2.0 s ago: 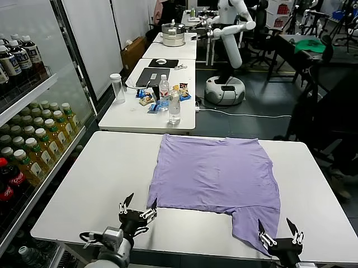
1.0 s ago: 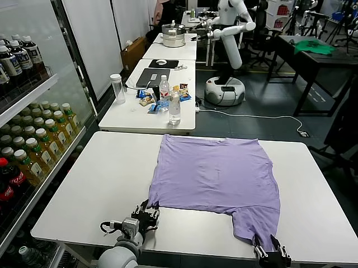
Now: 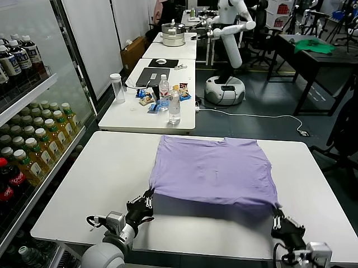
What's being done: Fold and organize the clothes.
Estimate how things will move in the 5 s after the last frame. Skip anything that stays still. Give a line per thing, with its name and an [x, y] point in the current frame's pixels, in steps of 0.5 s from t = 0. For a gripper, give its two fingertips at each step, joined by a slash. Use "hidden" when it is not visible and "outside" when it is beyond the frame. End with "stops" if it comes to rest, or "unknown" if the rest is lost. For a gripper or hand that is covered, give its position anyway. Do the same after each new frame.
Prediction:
purple T-shirt: [216, 173] [217, 168] [217, 165] [216, 165] [215, 164] [215, 164] [215, 173] [215, 181] [213, 194] stops
robot's left gripper: [152, 188]/[153, 189] [158, 178]/[160, 178] [161, 169]/[162, 169] [159, 165]/[162, 167] [152, 169]/[168, 174] [155, 175]/[170, 178] [160, 178]/[164, 179] [157, 187]/[158, 187] [151, 209]/[154, 210] [137, 196]/[154, 200] [138, 174]/[158, 177]
robot's right gripper: [278, 198]/[276, 198] [280, 172]/[278, 172] [275, 165]/[274, 165] [275, 166]/[263, 168] [289, 178]/[266, 180] [283, 190]/[268, 190] [277, 192]/[275, 192] [280, 201]/[278, 201] [288, 221]/[283, 221] [290, 190]/[269, 192] [269, 160]/[249, 161]

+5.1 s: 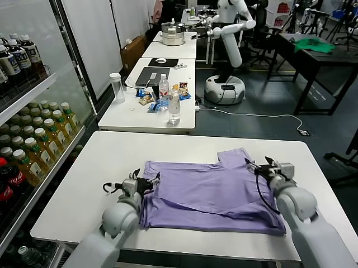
purple T-shirt: [211, 195] [211, 195] [211, 195] [210, 194] [210, 195] [210, 199] [210, 205] [210, 207] [210, 207] [197, 205] [174, 204]
robot's left gripper: [138, 171]/[158, 174] [141, 162]/[160, 165] [149, 165]/[160, 166] [153, 167]/[155, 167] [153, 166]/[154, 166] [152, 175]/[153, 175] [151, 187]/[153, 187] [146, 188]/[159, 189] [135, 192]/[157, 191] [135, 199]/[150, 197] [121, 191]/[123, 191]
robot's right gripper: [265, 157]/[246, 158] [255, 154]/[237, 154] [251, 158]/[237, 157] [245, 159]/[241, 159] [252, 154]/[250, 154] [264, 166]/[263, 166] [269, 182]/[266, 183] [278, 188]/[261, 189] [280, 192]/[257, 194] stops

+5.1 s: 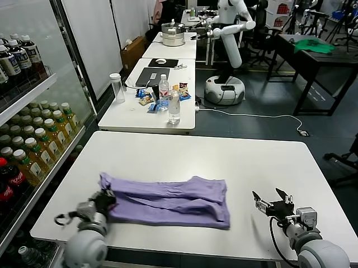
purple T-shirt: [169, 203] [166, 200] [181, 199] [188, 202] [190, 203] [190, 203] [190, 203] [190, 203] [190, 203] [190, 203] [177, 197]
robot's left gripper: [112, 187]/[114, 187] [116, 168]/[118, 167] [165, 170]/[167, 169] [196, 177]/[200, 175] [190, 176]/[205, 171] [146, 188]/[167, 185] [142, 193]/[158, 193] [151, 195]/[157, 195] [150, 199]/[168, 198] [153, 199]/[165, 197] [162, 197]/[164, 197]

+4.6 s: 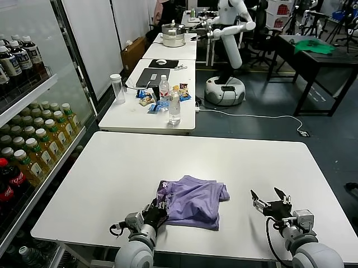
purple T-shirt: [190, 203] [174, 196] [148, 187] [135, 180] [163, 185] [181, 189] [183, 189] [185, 189] [193, 186] [213, 180] [224, 178]
robot's left gripper: [156, 200]/[165, 198] [160, 194]/[162, 193] [125, 171]/[127, 170] [129, 155]/[130, 155] [180, 168]/[181, 168] [207, 177]/[217, 177] [172, 176]/[194, 179] [136, 180]/[160, 181] [131, 184]/[154, 185] [133, 186]/[156, 186] [136, 187]/[159, 188]
robot's right gripper: [277, 189]/[254, 191] [277, 189]/[254, 191] [275, 187]/[252, 189] [272, 187]/[250, 188] [273, 187]/[251, 188] [273, 184]/[250, 185] [253, 183]/[232, 184] [223, 186]/[204, 188] [216, 183]/[208, 184] [235, 175]/[233, 175] [263, 164]/[250, 166]

